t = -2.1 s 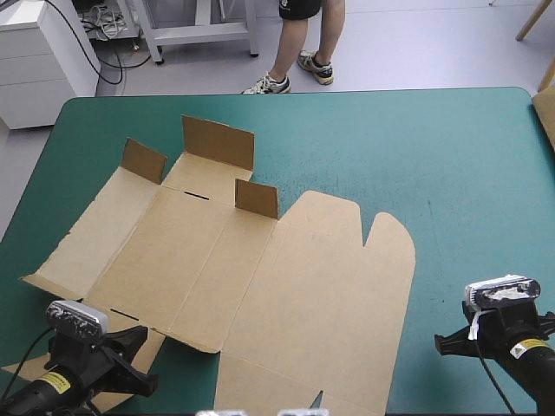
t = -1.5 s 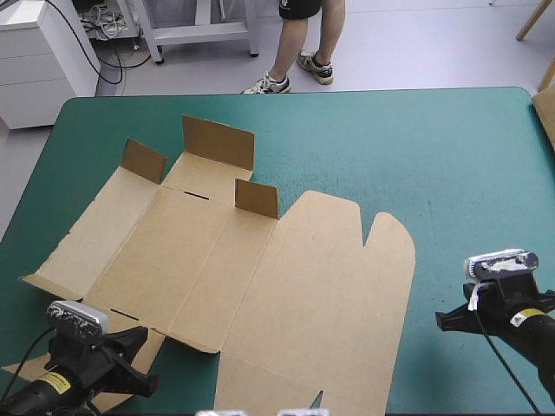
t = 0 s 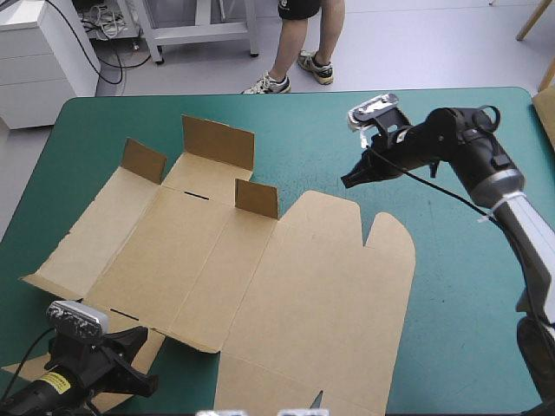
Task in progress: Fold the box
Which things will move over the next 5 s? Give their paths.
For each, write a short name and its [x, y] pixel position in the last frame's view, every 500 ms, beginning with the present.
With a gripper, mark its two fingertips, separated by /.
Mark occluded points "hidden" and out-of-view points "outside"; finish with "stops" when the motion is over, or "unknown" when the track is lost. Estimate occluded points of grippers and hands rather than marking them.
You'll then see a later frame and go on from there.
brown cardboard box: [230, 277] [230, 277] [230, 277] [230, 277] [230, 277] [230, 277] [230, 277] [230, 274] [231, 264] [243, 279] [243, 281]
right gripper: [363, 175]/[367, 172] [311, 176]/[314, 172] [296, 188]/[297, 180] [296, 199]/[290, 179] [286, 201]/[280, 182] [272, 201]/[269, 186] [261, 203]/[261, 193] [253, 199]/[255, 194] [250, 189]/[251, 184] [244, 205]/[244, 200] [246, 208]/[246, 201]

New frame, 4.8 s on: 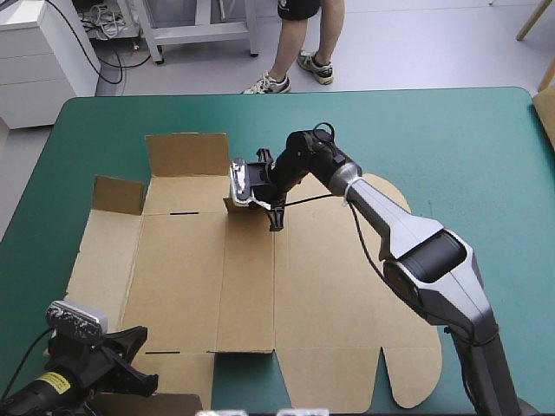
left gripper: [141, 328]/[147, 333] [141, 328]/[147, 333] [140, 331]/[146, 336] [139, 334]/[145, 339] [139, 336]/[144, 341] [139, 336]/[144, 340] [133, 312]/[138, 316] [117, 249]/[120, 254] [38, 199]/[40, 204] outside [13, 263]/[14, 268]
right gripper: [245, 206]/[245, 201] [246, 210]/[246, 201] [305, 179]/[307, 171] [365, 147]/[370, 141] [435, 146]/[440, 142] [488, 233]/[492, 231] [487, 318]/[491, 315] stops

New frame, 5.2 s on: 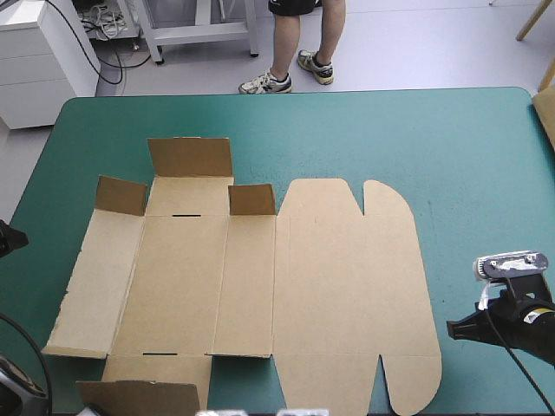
brown cardboard box: [243, 283] [243, 283] [243, 283] [243, 283] [243, 283] [243, 283] [245, 283] [232, 278] [251, 272] [290, 265] [307, 281]
left gripper: [13, 263]/[14, 268] [37, 271]/[28, 292] [62, 282]/[46, 302] [85, 287]/[65, 305] [104, 290]/[82, 306] [106, 295]/[101, 301] [108, 297]/[106, 302] [102, 272]/[99, 276] [120, 224]/[117, 222] [188, 196]/[186, 192] [245, 191]/[244, 186]

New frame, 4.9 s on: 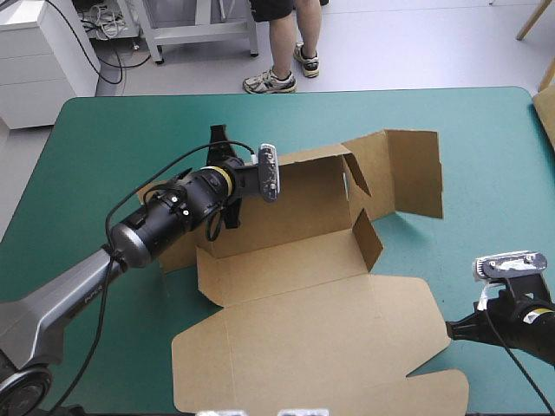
brown cardboard box: [305, 280] [321, 288] [323, 291] [323, 292] [323, 293] [323, 293] [323, 293] [323, 293] [319, 294] [308, 295] [300, 295]
left gripper: [240, 192]/[239, 186] [277, 185]/[277, 181] [284, 186]/[284, 181] stops
right gripper: [484, 319]/[488, 316] [484, 319]/[488, 316] [483, 319]/[488, 316] [465, 314]/[479, 310] [446, 310]/[470, 304] [435, 286]/[464, 280] [446, 189]/[471, 182] [416, 160]/[437, 152] [415, 183]/[435, 175] [407, 226]/[430, 220] [396, 266]/[422, 257]

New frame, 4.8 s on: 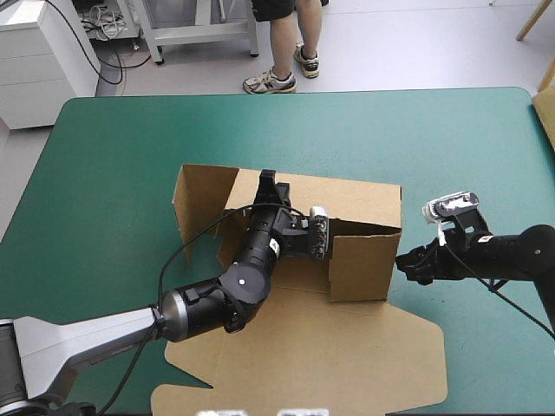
left gripper: [284, 190]/[284, 185] [284, 190]/[284, 185] [283, 190]/[283, 185] [282, 190]/[282, 184] [279, 189]/[279, 184] [274, 189]/[274, 184] [267, 189]/[267, 184] [270, 197]/[271, 178] [274, 206]/[277, 174] [261, 194]/[263, 159] [218, 175]/[206, 141]
right gripper: [398, 263]/[423, 255] [393, 271]/[420, 260] [387, 273]/[414, 261] [375, 252]/[401, 246] [371, 248]/[397, 239] [369, 245]/[390, 236] [371, 234]/[383, 228] [373, 232]/[380, 228] [378, 230]/[384, 226] [382, 224]/[388, 220] [385, 220]/[391, 217]

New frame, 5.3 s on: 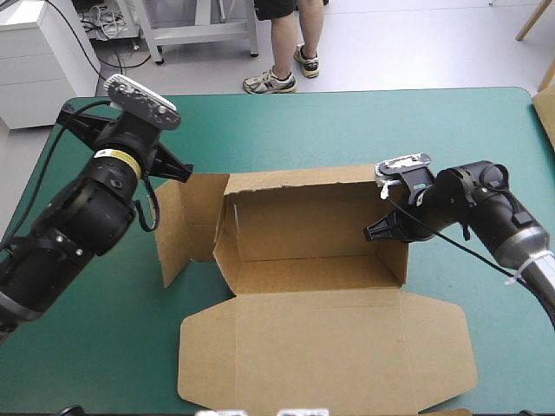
brown cardboard box: [314, 292] [322, 294] [328, 291] [329, 290] [329, 289] [329, 290] [329, 287] [331, 261] [314, 209] [300, 212] [279, 232]
left gripper: [160, 156]/[122, 130] [110, 177]/[67, 165] [98, 183]/[54, 172] [93, 185]/[51, 175] [74, 193]/[35, 182] [79, 199]/[43, 186] [81, 198]/[48, 186] [96, 193]/[86, 184] [137, 175]/[135, 171] [161, 151]/[160, 146] [166, 153]/[166, 148]
right gripper: [387, 221]/[393, 218] [377, 218]/[384, 215] [369, 203]/[381, 199] [370, 187]/[392, 180] [368, 195]/[391, 187] [359, 211]/[380, 204] [367, 205]/[375, 202] [388, 168]/[394, 165] [412, 129]/[417, 131] [392, 130]/[396, 133] [343, 141]/[348, 142]

